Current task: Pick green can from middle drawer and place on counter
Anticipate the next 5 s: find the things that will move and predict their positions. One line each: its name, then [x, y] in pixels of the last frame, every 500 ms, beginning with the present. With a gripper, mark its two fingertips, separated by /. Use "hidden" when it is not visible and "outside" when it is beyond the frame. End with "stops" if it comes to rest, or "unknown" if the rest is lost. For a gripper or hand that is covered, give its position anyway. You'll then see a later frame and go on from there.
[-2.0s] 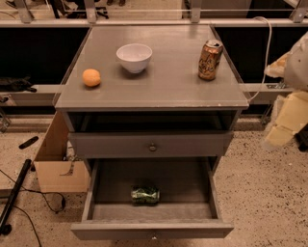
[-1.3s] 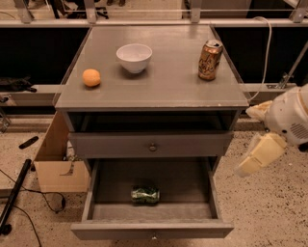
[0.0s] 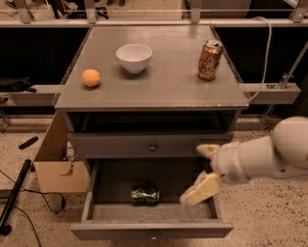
robot gripper: [182, 202]/[197, 149] [159, 213]/[174, 164] [147, 216]/[164, 172] [146, 213]/[162, 173] [152, 207]/[169, 170] [148, 207]/[164, 171] [146, 209]/[160, 175] [145, 212]/[159, 178] [145, 209]/[156, 183] [146, 204]/[153, 188] [146, 204]/[153, 187]

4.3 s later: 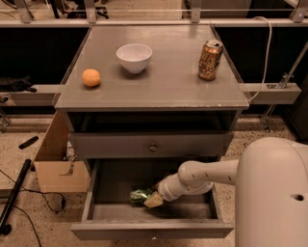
green can: [144, 196] [144, 196] [144, 195] [146, 193] [153, 189] [166, 187] [182, 186] [202, 176] [212, 172] [211, 162] [200, 131]
robot gripper: [146, 204]/[153, 188] [146, 204]/[153, 187] [146, 203]/[153, 187] [149, 202]/[155, 186] [156, 199]/[162, 181] [170, 197]/[175, 178] [186, 197]/[191, 176] [208, 189]/[211, 165] [219, 186]/[220, 160] [218, 176]/[219, 148] [208, 145]/[207, 113]

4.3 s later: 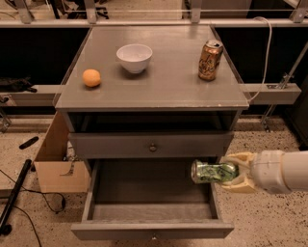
green can: [215, 172] [204, 141] [193, 111] [185, 90] [183, 88] [183, 84] [179, 80] [168, 80] stops
robot gripper: [222, 186]/[223, 160] [212, 156]/[211, 125] [202, 125]/[200, 90] [195, 105]/[192, 67] [192, 103]/[189, 65] [192, 96]/[189, 62] [190, 89]/[185, 58] [178, 87]/[173, 61] stops

